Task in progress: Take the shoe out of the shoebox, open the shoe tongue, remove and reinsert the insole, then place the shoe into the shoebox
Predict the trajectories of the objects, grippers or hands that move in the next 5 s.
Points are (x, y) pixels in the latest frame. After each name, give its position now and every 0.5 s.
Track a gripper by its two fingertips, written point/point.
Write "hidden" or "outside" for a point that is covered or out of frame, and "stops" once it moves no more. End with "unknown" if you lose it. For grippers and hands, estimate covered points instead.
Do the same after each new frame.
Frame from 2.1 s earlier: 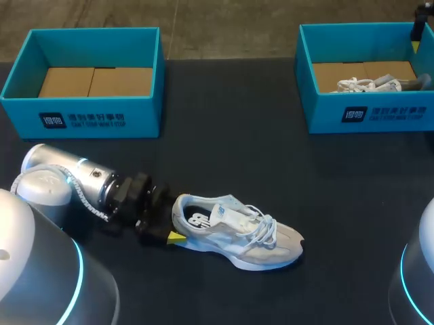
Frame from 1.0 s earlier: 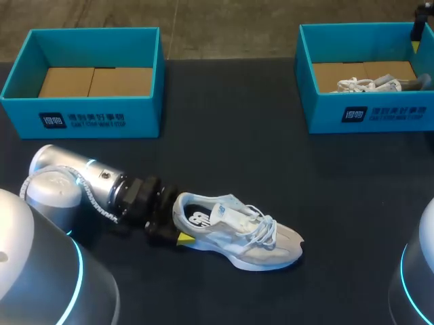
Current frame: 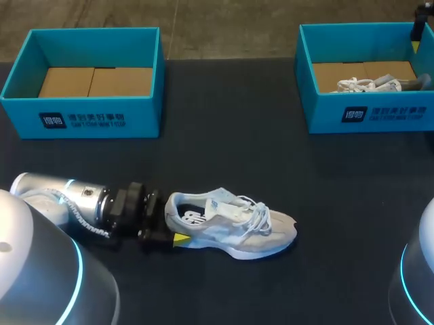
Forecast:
robot's right gripper: (418, 52)/outside (418, 52)/outside (418, 52)/outside (418, 52)/outside (418, 52)/outside (413, 40)/outside (393, 54)/(433, 58) (391, 55)/(431, 61) (353, 76)/(391, 85) (338, 96)/(375, 109) (313, 116)/(350, 127)

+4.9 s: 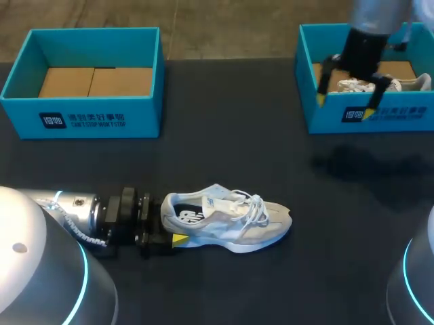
robot's right gripper: (323, 107)/(360, 118) (286, 146)/(324, 156) (277, 148)/(314, 157) (237, 178)/(275, 185) (229, 183)/(267, 188) (208, 200)/(247, 201) (195, 207)/(233, 202) (196, 214)/(232, 205) (204, 220)/(239, 208) (211, 214)/(246, 204) (215, 212)/(251, 203)

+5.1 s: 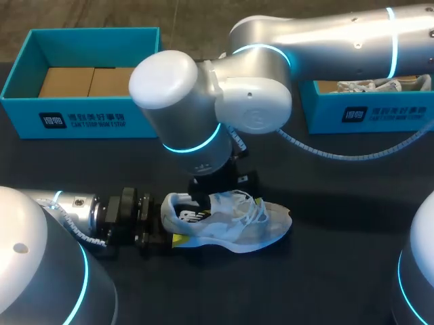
robot's right gripper: (217, 211)/(254, 203) (229, 204)/(248, 200) (229, 203)/(238, 201) (243, 200)/(245, 200) (268, 194)/(269, 194) (279, 198)/(280, 198) (286, 202)/(287, 203) (293, 205)/(294, 206) (302, 190)/(321, 209) (298, 166)/(325, 181) (292, 163)/(294, 163)

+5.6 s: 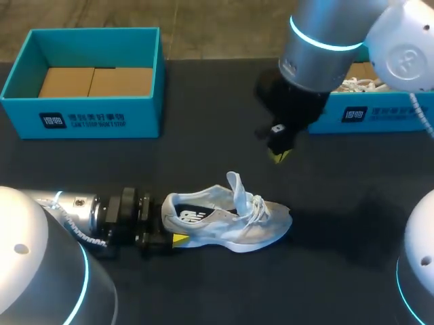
robot's right gripper: (276, 159)/(276, 159) (266, 163)/(266, 163) (226, 166)/(226, 166) (197, 159)/(197, 159) (191, 186)/(191, 186) (204, 199)/(204, 199) (209, 206)/(209, 206) (215, 212)/(215, 212) (226, 214)/(226, 214) (228, 221)/(228, 210) (227, 224)/(227, 213)

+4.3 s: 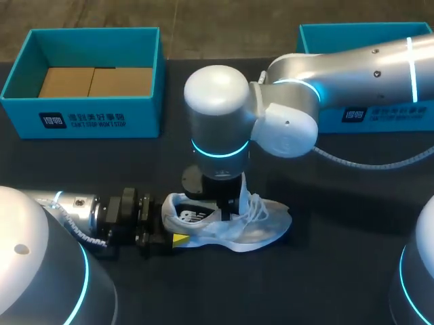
robot's right gripper: (228, 219)/(227, 210) (226, 223)/(226, 211) (225, 227)/(225, 216) (224, 229)/(225, 221) (225, 238)/(226, 229) (225, 235)/(225, 233) (228, 227)/(228, 226) (231, 219)/(231, 218) (230, 216)/(230, 211) (222, 212)/(223, 201) (217, 205)/(217, 195)

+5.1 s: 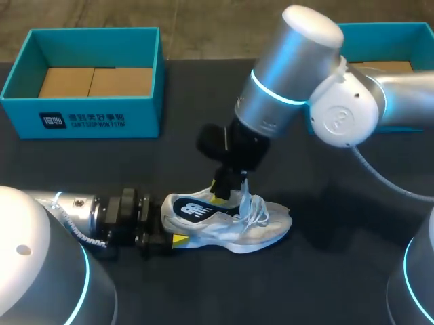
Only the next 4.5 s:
black insole with white logo: (228, 219) (228, 219) (228, 219) (228, 219) (228, 219) (228, 219) (228, 219) (226, 218) (222, 216) (218, 214)
robot's right gripper: (214, 203)/(214, 195) (205, 201)/(204, 194) (204, 201)/(204, 196) (204, 197)/(204, 197) (210, 196)/(209, 187) (200, 205)/(200, 193) (203, 208)/(203, 197) (204, 203)/(204, 203) (199, 200)/(199, 199) (195, 202)/(193, 197)

